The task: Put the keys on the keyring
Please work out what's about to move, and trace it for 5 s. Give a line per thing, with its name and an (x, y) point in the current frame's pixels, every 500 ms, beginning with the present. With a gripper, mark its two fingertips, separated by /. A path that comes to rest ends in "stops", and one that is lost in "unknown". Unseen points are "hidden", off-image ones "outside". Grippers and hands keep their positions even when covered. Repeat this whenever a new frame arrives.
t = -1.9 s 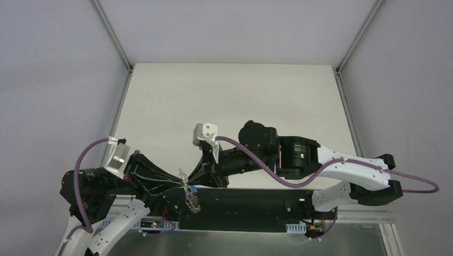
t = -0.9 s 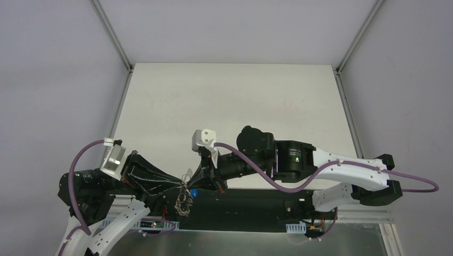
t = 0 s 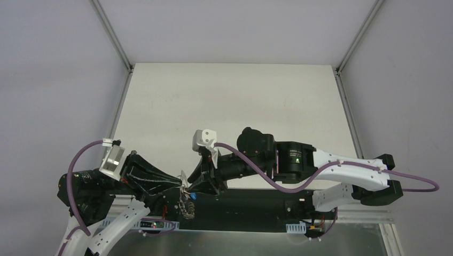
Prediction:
metal keyring plate with small rings: (186, 196) (186, 193) (186, 195) (184, 196) (186, 197) (194, 198) (201, 200) (200, 197) (196, 201) (194, 199) (190, 198)
key with blue tag: (193, 196) (186, 189) hidden (192, 195) (196, 196) (203, 198) (211, 200) (211, 194) (209, 200) (208, 196) (203, 197)
key with black tag: (185, 194) (183, 192) (185, 194) (186, 198) (188, 198) (198, 198) (207, 198) (207, 198) (205, 199) (204, 198) (195, 196)
robot's left gripper: (181, 182)/(181, 182) (181, 182)/(181, 182) (181, 182)/(181, 182) (180, 183)/(180, 183) (182, 184)/(181, 187) (192, 183)/(188, 190) (200, 180)/(198, 186) (200, 183)/(198, 188) (200, 186)/(199, 187) (199, 187)/(199, 187) (190, 186)/(189, 186)
robot's right gripper: (187, 189)/(187, 181) (186, 193)/(186, 184) (183, 191)/(183, 182) (182, 187)/(182, 186) (185, 187)/(185, 187) (201, 189)/(201, 189) (205, 189)/(205, 189) (203, 187)/(203, 187) (201, 188)/(201, 188) (201, 190)/(201, 190) (201, 193)/(202, 186)

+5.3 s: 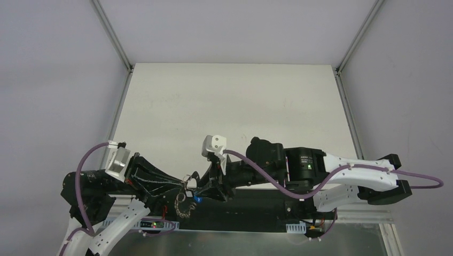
metal keyring plate with small rings: (186, 196) (181, 189) (178, 179) stops
key with blue tag: (197, 199) (190, 191) (187, 178) (185, 172) (184, 175) (187, 176) hidden hidden hidden hidden hidden
key with black tag: (189, 193) (183, 183) (179, 176) (178, 174) (177, 173) (178, 173) (178, 174) (175, 176) (172, 177) (172, 179) (176, 179)
robot's left gripper: (183, 183)/(183, 183) (176, 174)/(176, 175) (170, 165)/(170, 166) stops
robot's right gripper: (196, 193)/(197, 185) (185, 190)/(187, 181) (176, 186)/(178, 176) (168, 179)/(170, 172) (168, 193)/(169, 185) (167, 186)/(169, 178) (169, 182)/(172, 175) (172, 173)/(175, 167) (174, 169)/(174, 169) (173, 170)/(173, 170) (173, 176)/(176, 168)

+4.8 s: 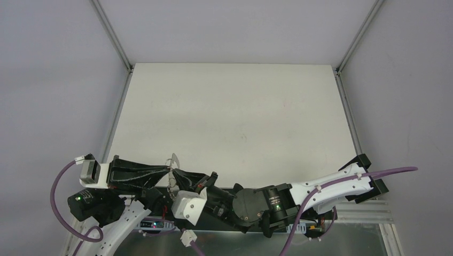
metal keyring plate with small rings: (173, 176) (181, 177) (189, 177) (195, 180) (199, 187) (202, 185) (197, 195) (197, 195) (198, 195) (206, 192) (210, 192)
key with blue tag: hidden hidden hidden (201, 180) (205, 188) (212, 182) (206, 199) (207, 197) (206, 199) (223, 198) (227, 201)
key with black tag: (172, 180) (181, 178) (189, 176) (196, 178) (201, 184) (201, 187) (200, 190) (200, 190) (201, 188) (199, 189) (204, 183)
robot's left gripper: (167, 167)/(167, 167) (170, 165)/(170, 166) (180, 161)/(180, 161) (197, 162)/(197, 163) (200, 171)/(200, 171) (199, 176)/(199, 176) (198, 178)/(198, 179) (199, 179)/(198, 179) (200, 176)/(200, 176) (200, 175)/(200, 176) (202, 172)/(201, 175)
robot's right gripper: (173, 170)/(173, 170) (183, 173)/(189, 161) (219, 169)/(228, 152) (240, 189)/(244, 169) (231, 189)/(233, 170) (229, 182)/(226, 163) (220, 176)/(212, 159) (216, 182)/(206, 165) (214, 190)/(204, 175) (210, 188)/(209, 187) (208, 187)/(208, 187)

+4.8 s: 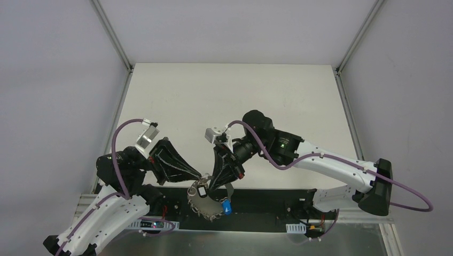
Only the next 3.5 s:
metal keyring plate with small rings: (209, 199) (213, 178) (216, 157) (221, 144) (227, 133) (230, 132) stops
key with blue tag: (226, 206) (227, 190) (227, 173) (226, 159) (225, 146) (228, 144) (232, 146) (233, 146)
key with black tag: (202, 190) (206, 169) (210, 148) (219, 133) (229, 119) (233, 116) stops
robot's left gripper: (201, 175)/(200, 175) (201, 162)/(199, 171) (199, 151)/(201, 163) (194, 150)/(200, 166) (194, 151)/(200, 166) (194, 149)/(202, 163) (189, 140)/(202, 153) (182, 135)/(199, 145)
robot's right gripper: (210, 189)/(210, 189) (211, 182)/(210, 182) (217, 147)/(217, 147) (223, 130)/(223, 130) (233, 126)/(233, 126) (238, 123)/(248, 130) (253, 111)/(270, 120) (266, 119)/(287, 126)

